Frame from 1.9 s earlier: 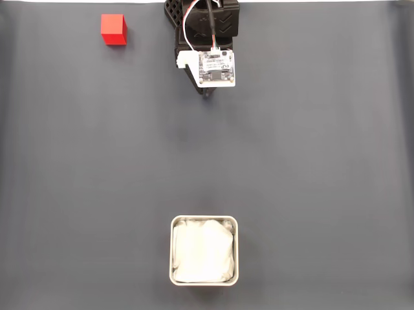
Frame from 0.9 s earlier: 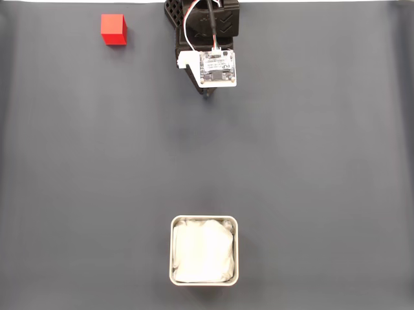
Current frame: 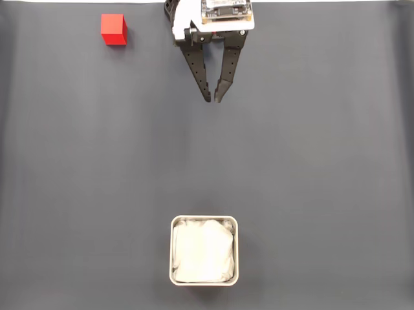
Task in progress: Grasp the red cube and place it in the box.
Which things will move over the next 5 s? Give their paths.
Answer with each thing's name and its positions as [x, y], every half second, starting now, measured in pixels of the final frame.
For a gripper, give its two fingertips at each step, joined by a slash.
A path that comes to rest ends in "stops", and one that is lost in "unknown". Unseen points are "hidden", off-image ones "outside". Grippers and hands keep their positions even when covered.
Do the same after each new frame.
black robot gripper: [209, 101]/[217, 102] [204, 101]/[212, 102] [178, 93]/[186, 96] [148, 83]/[155, 87] [123, 57]/[129, 62] [106, 26]/[110, 32] outside outside outside outside [103, 0]/[106, 8]

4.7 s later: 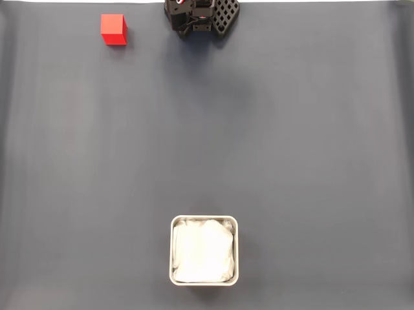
black robot gripper: outside [103, 0]/[106, 8] [102, 0]/[102, 16] [100, 0]/[98, 25] [100, 0]/[96, 32] [103, 2]/[98, 36] [105, 3]/[100, 40] [110, 8]/[104, 44] [113, 13]/[108, 45] [115, 16]/[111, 46] [116, 18]/[113, 43]

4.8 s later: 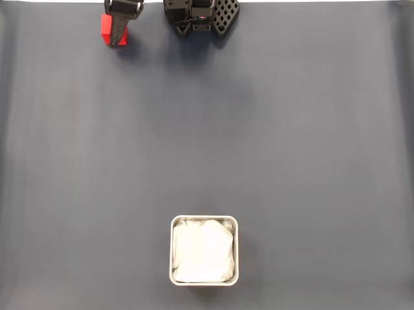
red cube: [114, 29] [114, 25] [105, 24] [96, 22] [83, 28] [64, 50] [55, 86] [67, 128] [95, 166] [124, 198] [152, 224]
black robot gripper: [116, 17]/[113, 46] [116, 18]/[114, 39] [108, 17]/[105, 39] [100, 15]/[96, 38] [84, 21]/[84, 45] [61, 44]/[68, 68] [49, 80]/[65, 105] [57, 123]/[82, 145] [82, 164]/[114, 181] [110, 198]/[144, 209] [136, 225]/[173, 232]

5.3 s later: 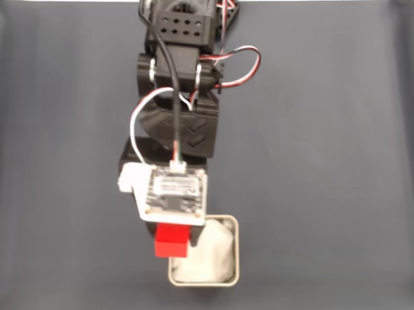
red cube: [173, 238] [201, 248] [207, 255] [207, 256] [204, 252] [202, 248] stops
black robot gripper: [156, 240]/[193, 245] [183, 250]/[221, 253] [190, 256]/[226, 260] [190, 257]/[226, 261] [190, 257]/[249, 254] [190, 257]/[272, 247] [190, 257]/[274, 246] [190, 257]/[272, 246] [192, 221]/[246, 215] [196, 162]/[205, 163] [199, 131]/[206, 132]

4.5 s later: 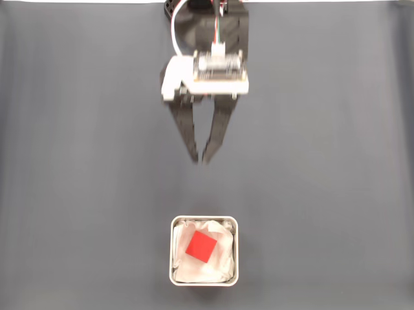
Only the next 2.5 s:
black robot gripper: [196, 162]/[205, 163] [199, 131]/[206, 132] [201, 105]/[207, 106] [202, 101]/[208, 102] [203, 97]/[208, 99] [203, 94]/[208, 96]

